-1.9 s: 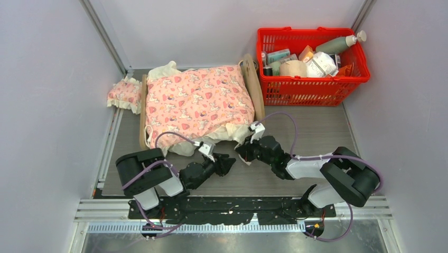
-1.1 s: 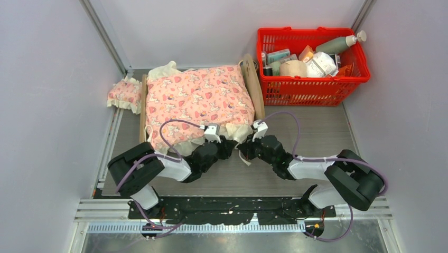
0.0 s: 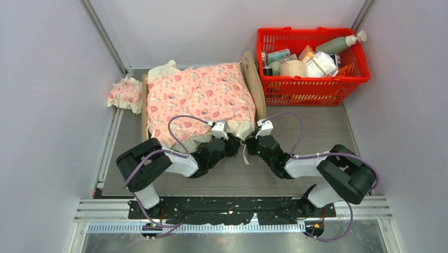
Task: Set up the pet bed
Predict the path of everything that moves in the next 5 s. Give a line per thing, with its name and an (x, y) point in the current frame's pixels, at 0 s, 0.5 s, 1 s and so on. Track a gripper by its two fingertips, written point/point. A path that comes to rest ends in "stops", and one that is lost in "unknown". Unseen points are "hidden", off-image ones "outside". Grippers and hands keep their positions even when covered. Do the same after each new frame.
robot's left gripper: (234, 141)/(239, 141) (234, 142)/(242, 144) (239, 135)/(247, 138) (240, 138)/(241, 138) (240, 148)/(240, 148) (235, 146)/(239, 148) (237, 137)/(245, 140) (238, 139)/(249, 143) (241, 134)/(253, 138) (248, 131)/(248, 131) (240, 138)/(241, 138)
robot's right gripper: (246, 140)/(246, 140) (247, 141)/(248, 141) (249, 141)/(250, 141) (250, 142)/(250, 141) (241, 140)/(242, 140) (242, 142)/(243, 142) (256, 151)/(256, 151) stops

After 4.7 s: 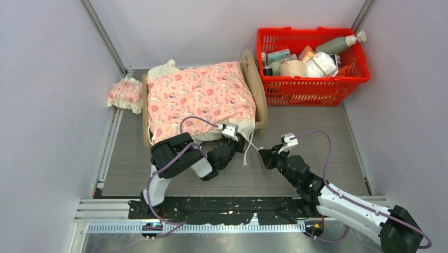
robot's left gripper: (246, 132)/(246, 132) (241, 144)/(241, 144) (241, 144)/(242, 145) (236, 144)/(242, 148) (224, 145)/(229, 148) (218, 138)/(224, 140) (225, 135)/(231, 136) (230, 133)/(234, 134) (232, 133)/(236, 134) stops
robot's right gripper: (260, 151)/(260, 151) (249, 145)/(250, 145) (238, 142)/(238, 142) (236, 145)/(236, 145) (233, 142)/(233, 142) (233, 141)/(233, 141) (236, 139)/(236, 139) (239, 137)/(240, 137) (238, 135)/(238, 135) stops

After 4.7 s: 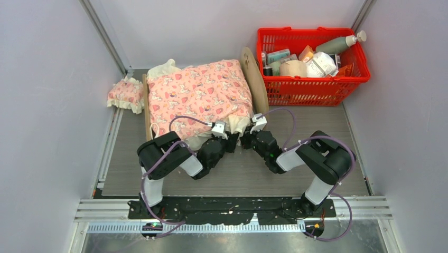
robot's left gripper: (234, 133)/(237, 134) (233, 135)/(237, 136) (235, 135)/(238, 136) (235, 135)/(238, 136) (236, 135)/(239, 136) (237, 136)/(240, 137) (238, 135)/(242, 136) (240, 138)/(246, 139) (240, 139)/(246, 139) (240, 135)/(246, 136) (242, 134)/(248, 135)
robot's right gripper: (238, 134)/(239, 134) (237, 135)/(240, 134) (238, 134)/(240, 133) (244, 133)/(248, 133) (247, 139)/(253, 139) (242, 145)/(248, 145) (245, 146)/(245, 146) (246, 148)/(246, 148) stops

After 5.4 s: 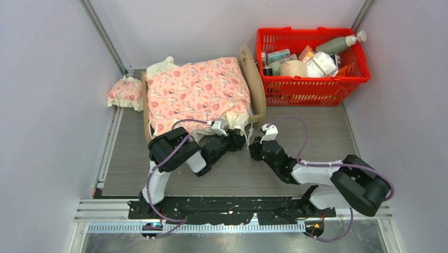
robot's left gripper: (241, 135)/(247, 135) (238, 141)/(244, 141) (243, 156)/(249, 157) (246, 145)/(254, 146) (250, 147)/(252, 147) (248, 148)/(249, 148) (248, 148)/(248, 148) (248, 148)/(248, 148) (247, 148)/(248, 148) (234, 159)/(234, 159) (235, 165)/(240, 168)
robot's right gripper: (250, 146)/(253, 146) (253, 139)/(258, 139) (255, 136)/(260, 136) (262, 136)/(267, 136) (259, 139)/(264, 139) (252, 136)/(258, 137) (250, 132)/(257, 133) (250, 132)/(257, 132) (250, 133)/(250, 133) (247, 144)/(248, 144) (250, 151)/(250, 151)

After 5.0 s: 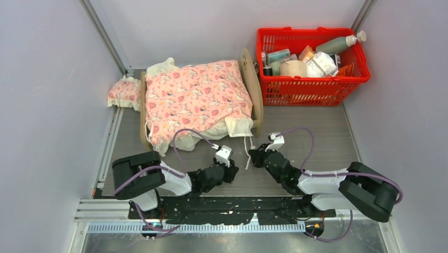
pink patterned cushion with ties: (197, 105) (193, 108) (189, 110) stops
wooden pet bed frame: (200, 101) (195, 105) (191, 109) stops
robot's left gripper: (234, 165)/(239, 167) (225, 171)/(229, 174) (226, 179)/(233, 186) (233, 180)/(239, 187) (236, 182)/(236, 182) (235, 179)/(235, 179) (239, 175)/(246, 182) (242, 176)/(242, 176) (240, 174)/(240, 174) (237, 170)/(237, 171) (225, 165)/(231, 168)
robot's right gripper: (250, 151)/(250, 151) (236, 169)/(237, 168) (235, 167)/(235, 167) (235, 167)/(236, 167) (235, 168)/(238, 167) (245, 166)/(246, 166) (245, 166)/(246, 166) (248, 166)/(249, 166) (250, 165)/(250, 165) (251, 163)/(251, 163) (251, 157)/(252, 157)

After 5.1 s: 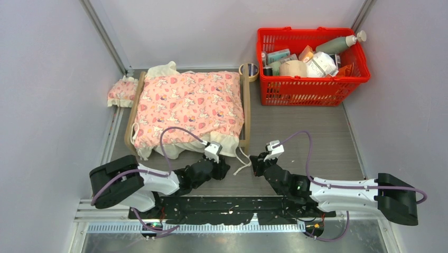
robot's left gripper: (223, 162)/(230, 165) (228, 150)/(236, 154) (237, 149)/(238, 149) (239, 154)/(239, 155) (233, 159)/(236, 162) (216, 154)/(221, 157) (208, 145)/(215, 146) (214, 148)/(222, 148) (219, 147)/(225, 149) (223, 151)/(226, 152) (225, 152)/(229, 154)
robot's right gripper: (251, 157)/(251, 157) (245, 158)/(245, 158) (245, 157)/(245, 156) (235, 147)/(236, 147) (227, 150)/(228, 149) (224, 151)/(225, 151) (225, 151)/(225, 151) (224, 150)/(224, 150) (226, 149)/(226, 149) stops

